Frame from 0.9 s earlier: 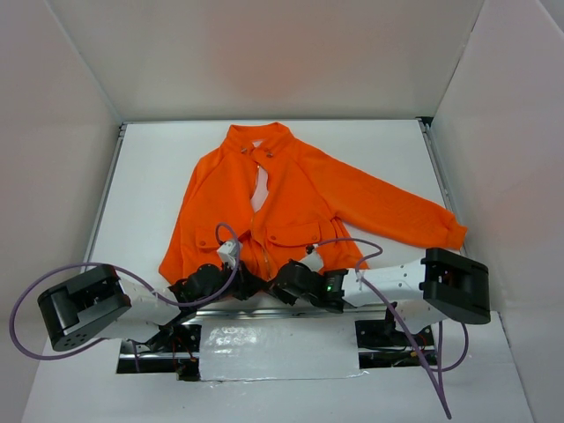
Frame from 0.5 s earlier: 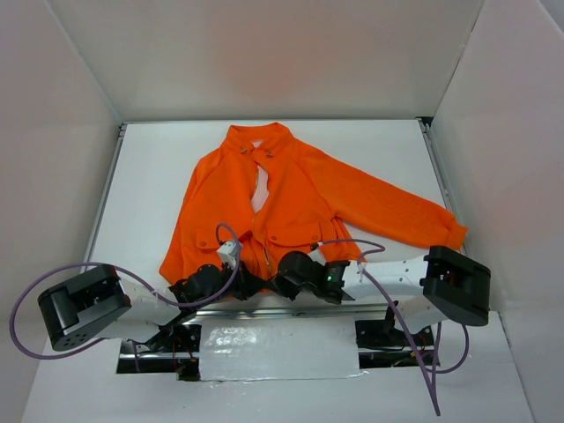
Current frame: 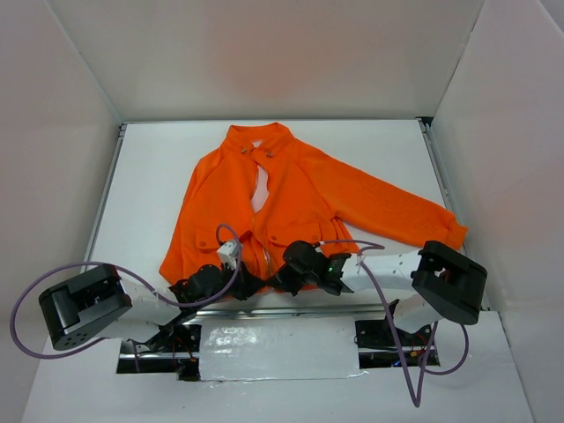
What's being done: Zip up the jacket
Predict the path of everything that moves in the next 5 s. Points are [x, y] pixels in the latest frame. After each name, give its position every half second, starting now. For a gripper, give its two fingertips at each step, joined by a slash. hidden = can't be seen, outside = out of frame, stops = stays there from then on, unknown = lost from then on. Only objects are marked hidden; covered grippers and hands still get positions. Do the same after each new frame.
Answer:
robot's left gripper: [265, 281]/[265, 281] [268, 282]/[268, 282] [269, 285]/[269, 285] [275, 291]/[275, 291] [275, 293]/[275, 293] [274, 297]/[274, 297] [271, 288]/[271, 288] [269, 280]/[273, 281] [250, 274]/[274, 280] [164, 203]/[192, 186] [97, 213]/[132, 193]
robot's right gripper: [268, 281]/[268, 281] [269, 278]/[269, 278] [268, 278]/[268, 278] [265, 265]/[265, 265] [262, 218]/[262, 218] [268, 167]/[268, 167] [266, 120]/[266, 120] [268, 104]/[271, 110] [296, 50]/[307, 70] [363, 120]/[390, 126] [409, 214]/[439, 219]

